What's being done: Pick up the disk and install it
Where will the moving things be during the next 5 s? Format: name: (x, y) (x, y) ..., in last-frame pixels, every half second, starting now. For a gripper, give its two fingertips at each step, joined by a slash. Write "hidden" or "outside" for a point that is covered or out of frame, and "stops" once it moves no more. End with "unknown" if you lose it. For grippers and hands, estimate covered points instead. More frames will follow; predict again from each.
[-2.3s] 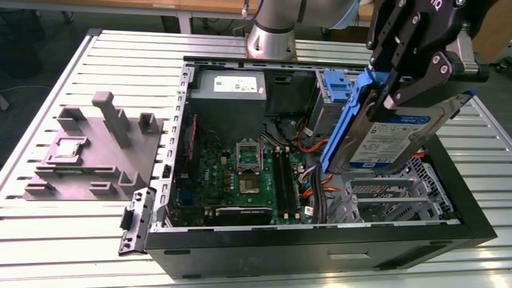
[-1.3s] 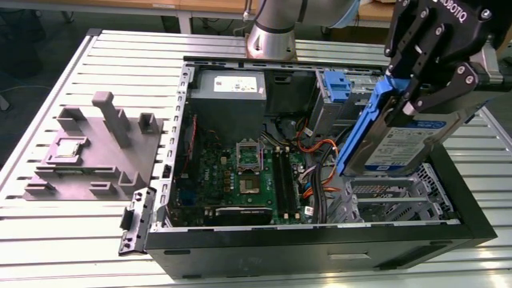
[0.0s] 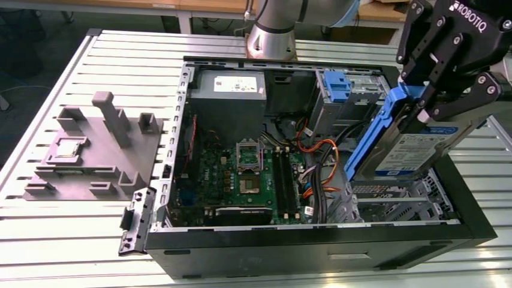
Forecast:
hard disk in blue caddy: (420, 137) (422, 138) (424, 140) (427, 143) (430, 145) (431, 147) (432, 149) (431, 151) stops
gripper: (396, 109)/(405, 128) (399, 111)/(408, 129) (401, 113)/(410, 132) (403, 116)/(413, 134) (406, 118)/(416, 137) (408, 120)/(417, 139) (408, 124)/(418, 143) (407, 126)/(416, 145) stops

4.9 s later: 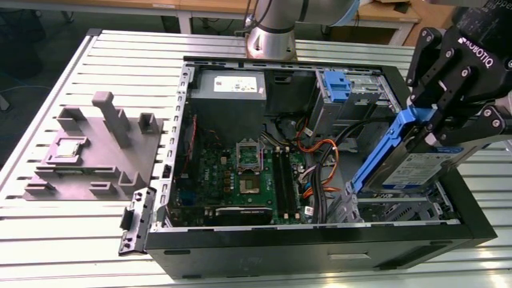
hard disk in blue caddy: (430, 154) (429, 156) (428, 157) (428, 158) (426, 159) (426, 160) (425, 161) (424, 162) stops
gripper: (405, 129)/(414, 148) (405, 131)/(414, 150) (405, 133)/(414, 152) (404, 134)/(413, 153) (403, 136)/(412, 155) (402, 138)/(411, 157) (401, 139)/(409, 158) (400, 140)/(408, 159) (399, 142)/(407, 161) stops

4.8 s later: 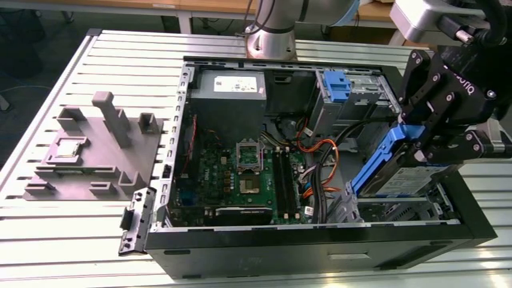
hard disk in blue caddy: (422, 164) (421, 164) (421, 165) (420, 166) (419, 166) (419, 167) (418, 168) (398, 187) (380, 203) (374, 209) (374, 209)
gripper: (397, 144)/(406, 163) (397, 145)/(405, 164) (397, 145)/(405, 164) (396, 147)/(404, 166) (395, 148)/(403, 166) (395, 148)/(403, 167) (394, 149)/(402, 168) (394, 149)/(402, 168) (393, 147)/(403, 170) (390, 150)/(399, 174) (387, 157)/(395, 176)

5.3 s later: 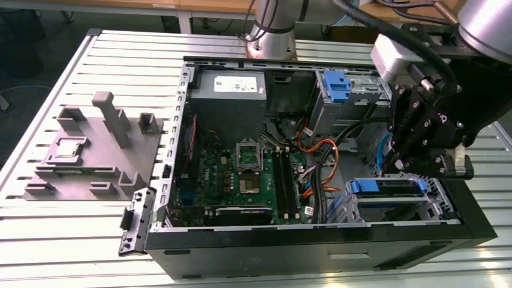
gripper: (387, 164)/(391, 174) (386, 172)/(386, 173) (382, 176)/(383, 176) (380, 179)/(380, 179) (380, 179)/(380, 179) (380, 179)/(380, 179) (381, 179)/(381, 179) (387, 179)/(387, 179) (391, 178)/(391, 179) stops

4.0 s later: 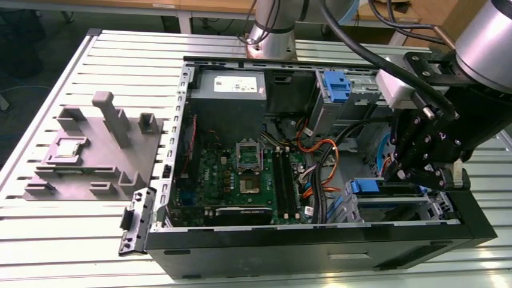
gripper: (391, 178)/(391, 179) (392, 178)/(392, 178) (393, 176)/(394, 176) (394, 176)/(394, 176) (403, 176)/(403, 177) (410, 176)/(410, 176) (413, 171)/(414, 171) (417, 170)/(417, 170) (417, 171)/(417, 171) (419, 170)/(419, 171) (422, 168)/(422, 168)

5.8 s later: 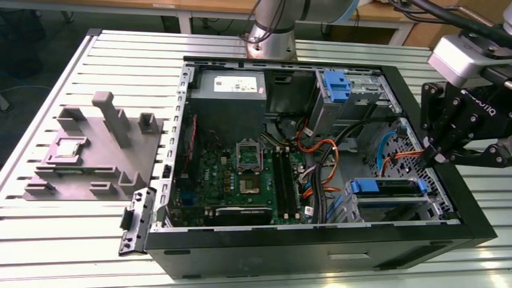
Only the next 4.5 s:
gripper: (425, 164)/(425, 164) (426, 164)/(426, 165) (426, 166)/(427, 166) (429, 167)/(430, 168) (429, 165)/(433, 169) (428, 163)/(436, 171) (428, 163)/(437, 171) (429, 164)/(439, 172) (430, 161)/(439, 169) (430, 158)/(439, 166)

